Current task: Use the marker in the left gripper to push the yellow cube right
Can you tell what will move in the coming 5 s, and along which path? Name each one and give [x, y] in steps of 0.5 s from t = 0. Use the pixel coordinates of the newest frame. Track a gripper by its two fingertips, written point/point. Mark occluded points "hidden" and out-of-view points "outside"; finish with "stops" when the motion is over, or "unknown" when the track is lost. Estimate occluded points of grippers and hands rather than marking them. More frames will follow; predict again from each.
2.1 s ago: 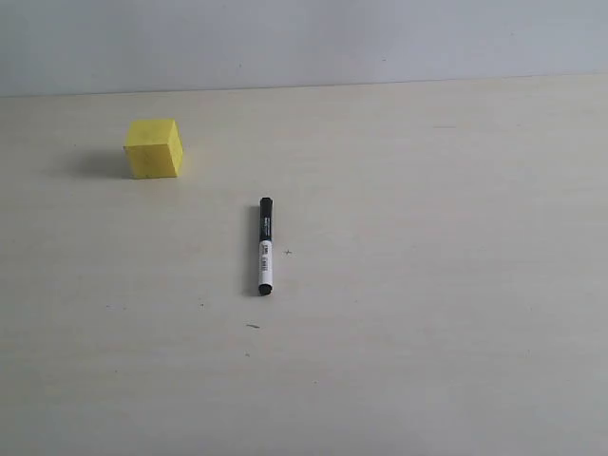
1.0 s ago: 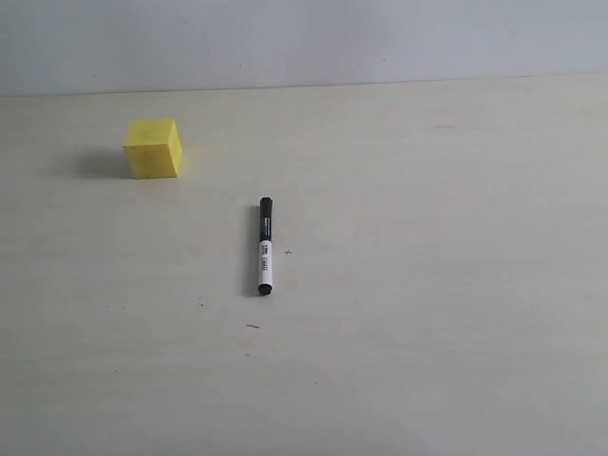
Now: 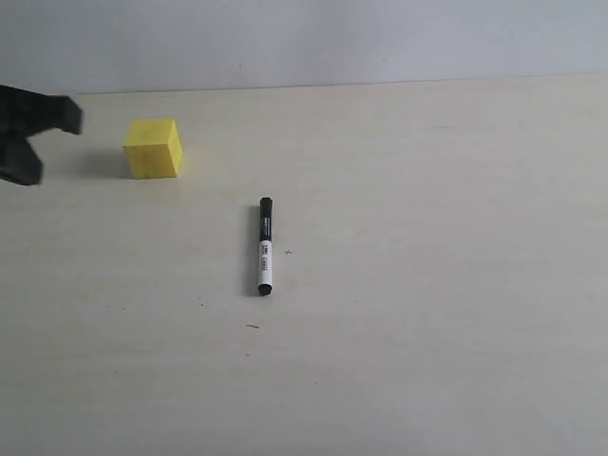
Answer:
black and white marker: [266, 246] [266, 246] [266, 246] [266, 246] [271, 245] [267, 215] [200, 101] hidden [21, 133] [43, 144] [76, 141]
yellow cube: [153, 148] [153, 148] [153, 148] [153, 148] [153, 148] [153, 148] [153, 148] [153, 148] [153, 148] [153, 148] [177, 152]
robot's left gripper: [30, 179]/[31, 179] [233, 216]/[243, 217] [242, 253]/[282, 255] [249, 260]/[288, 260] [254, 270]/[278, 271] [273, 246]/[290, 250] [130, 124]/[150, 129] outside [3, 136]/[8, 150] [22, 129]/[23, 143] [71, 140]/[71, 154]

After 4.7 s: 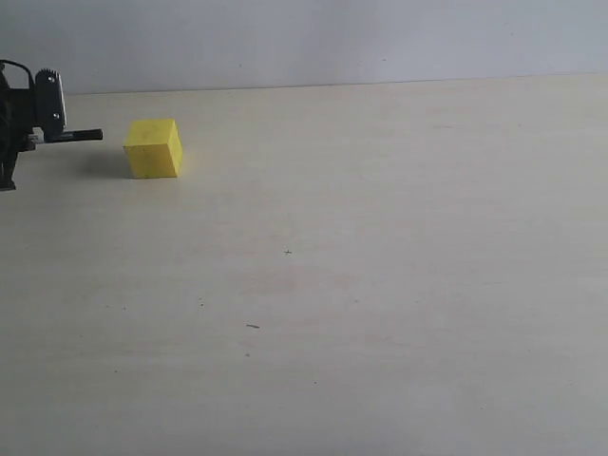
black and white marker: [45, 139] [97, 142] [96, 161] [145, 158] [193, 156] [207, 153] [215, 144] [211, 135] [215, 130] [237, 143] [228, 152]
yellow cube: [153, 148] [192, 155] [208, 158] [242, 156] [276, 154] [298, 155] [307, 151] [307, 151] [309, 151] [316, 149] [316, 149]
robot's left gripper: [29, 136]/[30, 150] [115, 144]/[114, 157] [81, 158]/[79, 172] [155, 150]/[154, 163] [142, 151]/[142, 164] [196, 151]/[194, 165] [202, 143]/[202, 157] [227, 136]/[228, 150] [198, 147]/[199, 161] [224, 143]/[225, 157] [196, 163]/[197, 176]

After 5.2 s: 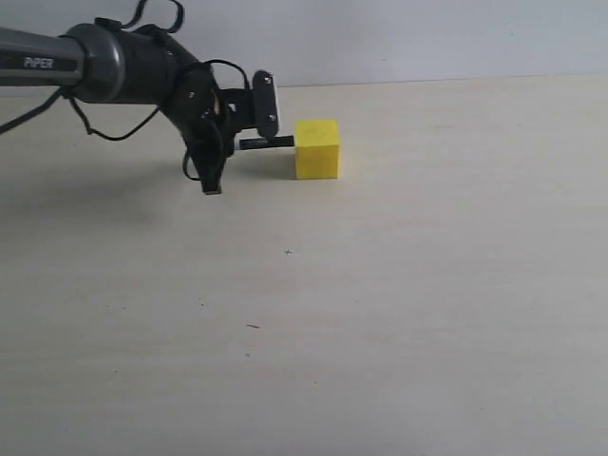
black and white marker: [240, 144] [251, 143] [314, 168] [333, 163] [335, 161] [329, 153] [323, 152] [301, 168] [308, 176] [301, 216] [279, 239]
yellow cube: [316, 149] [362, 148] [393, 145] [408, 145] [418, 145] stops
robot's left gripper: [227, 144]/[228, 158] [236, 144]/[237, 158] [294, 165]/[295, 178] [292, 155]/[295, 168] [306, 159]/[310, 172] [312, 157]/[317, 170] [301, 154]/[307, 166] [284, 168]/[295, 179] [291, 197]/[309, 203] [286, 244]/[304, 243] [276, 263]/[293, 260]

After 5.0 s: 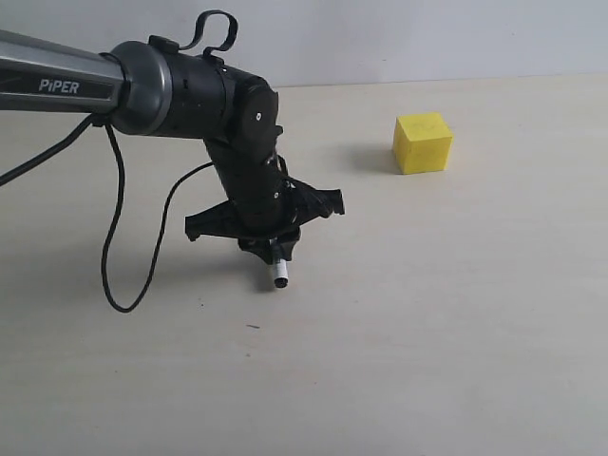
robot's left gripper: [276, 263]/[293, 260] [277, 261]/[294, 259] [273, 261]/[298, 260] [273, 243]/[304, 246] [264, 116]/[265, 116] [143, 195]/[143, 195] [143, 195]/[143, 196] [2, 165]/[3, 165] outside outside outside

